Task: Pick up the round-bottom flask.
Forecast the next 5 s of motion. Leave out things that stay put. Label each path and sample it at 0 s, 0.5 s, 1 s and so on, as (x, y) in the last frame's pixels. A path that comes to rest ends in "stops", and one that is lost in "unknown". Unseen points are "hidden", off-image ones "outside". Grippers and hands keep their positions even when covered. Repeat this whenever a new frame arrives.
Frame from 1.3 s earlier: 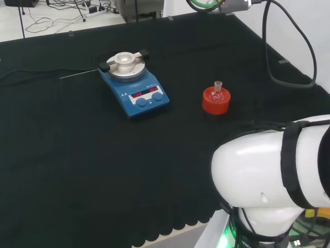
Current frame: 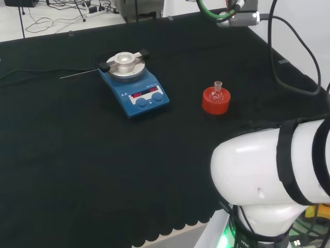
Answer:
robot's hand: outside (201, 4) (206, 35) (210, 61) (216, 62) (214, 79) (216, 80) (218, 83) (218, 86) stops

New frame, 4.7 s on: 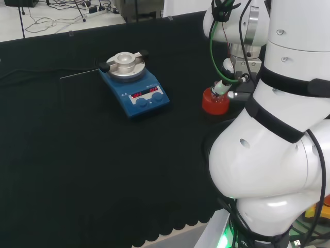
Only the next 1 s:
round-bottom glass flask: (217, 93) (216, 91) (214, 83)

